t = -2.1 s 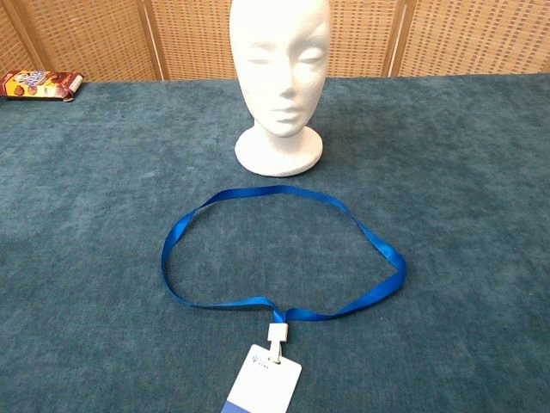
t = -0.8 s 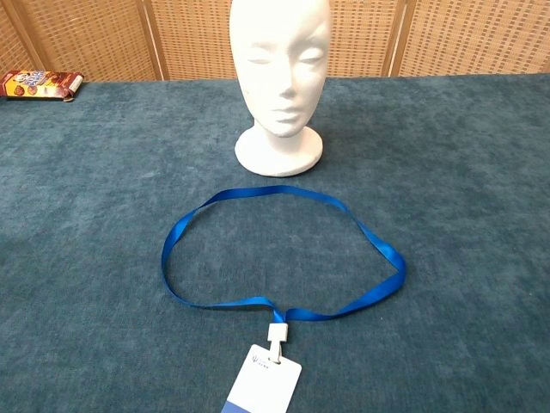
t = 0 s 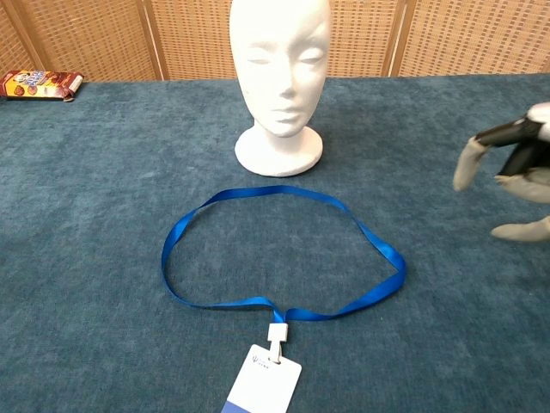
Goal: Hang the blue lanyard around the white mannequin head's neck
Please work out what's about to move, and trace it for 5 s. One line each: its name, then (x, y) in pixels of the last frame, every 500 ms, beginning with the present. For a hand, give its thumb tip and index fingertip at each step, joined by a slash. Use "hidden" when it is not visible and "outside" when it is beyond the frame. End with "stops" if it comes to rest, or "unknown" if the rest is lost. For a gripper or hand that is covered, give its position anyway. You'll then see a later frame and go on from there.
right robot hand: (493, 232)/(459, 188) (435, 256)/(408, 223) (412, 265)/(390, 244) (411, 273)/(392, 254) (411, 277)/(393, 260) (408, 278)/(392, 263) (407, 279)/(393, 265) (406, 279)/(394, 267) (400, 279)/(396, 272) (394, 275)/(392, 269) (395, 269)/(393, 263)

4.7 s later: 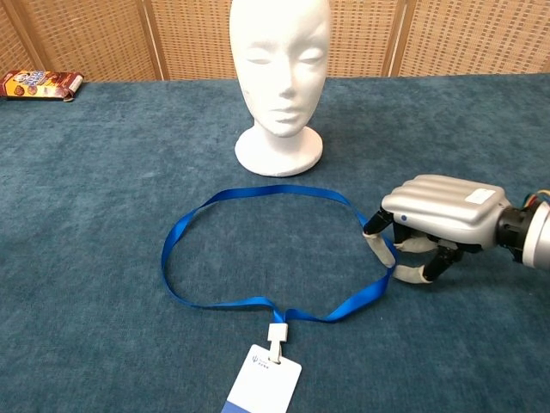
left robot hand: outside outside (58, 205)/(77, 185) (82, 219)/(118, 201) (114, 227)/(145, 213) (142, 234)/(170, 223) (159, 237)/(186, 228) (164, 235)/(190, 227) (166, 235)/(192, 226) (173, 233)/(199, 224) (179, 231)/(195, 225)
right robot hand: (394, 271)/(391, 265) (396, 268)/(394, 262) (398, 266)/(396, 260) (397, 266)/(395, 260) (399, 266)/(397, 260) (401, 266)/(399, 260) (402, 266)/(401, 260) stops

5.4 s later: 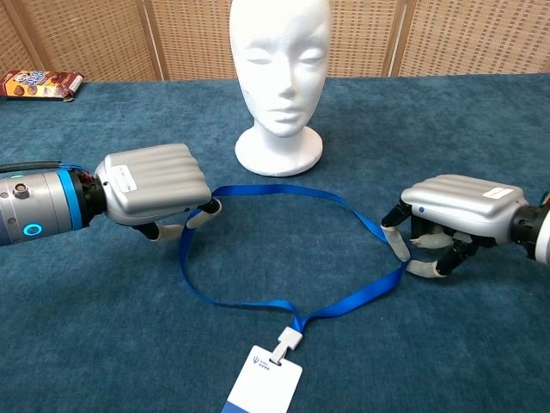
blue lanyard with badge: (288, 293) (291, 294) (292, 294) (289, 292) (291, 277) (304, 215) (305, 131) (307, 83) (304, 57) (309, 56) (316, 65)
left robot hand: (183, 230)/(189, 225) (190, 230)/(195, 227) (187, 227)/(192, 225) (177, 206)/(181, 203) (167, 173)/(171, 167) (164, 107)/(169, 99) (156, 53)/(162, 44) outside outside outside outside
right robot hand: (407, 266)/(407, 260) (409, 265)/(408, 259) (410, 261)/(408, 254) (411, 236)/(407, 229) (413, 193)/(407, 185) (422, 116)/(414, 106) (426, 59)/(419, 49) outside outside outside outside

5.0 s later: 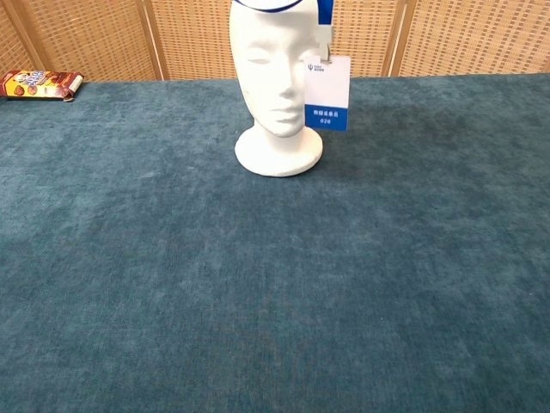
blue lanyard with badge: (316, 65) (318, 55) (318, 65) (318, 68) (320, 66) (315, 67) (321, 63) (329, 52) (332, 45) (331, 42) (330, 40)

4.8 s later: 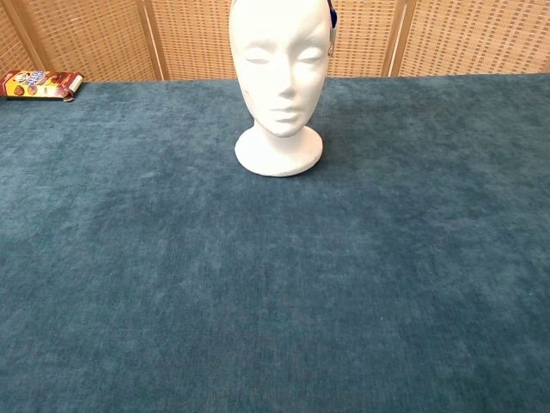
blue lanyard with badge: (330, 41) (330, 37) (331, 40) (330, 51) (327, 54) (322, 53) (323, 53) (320, 50) (308, 48) (296, 48) (295, 48)

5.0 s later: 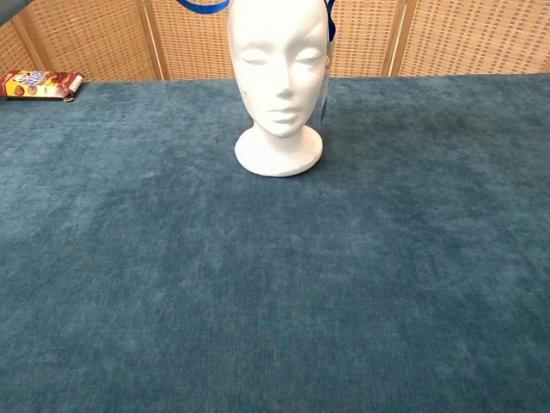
blue lanyard with badge: (295, 48) (292, 48) (291, 48) (295, 50) (280, 72) (291, 109) (282, 171) stops
left robot hand: outside outside outside outside (162, 4)/(170, 0) (168, 17)/(183, 0) (156, 7)/(170, 0) (141, 1)/(155, 0) outside outside outside

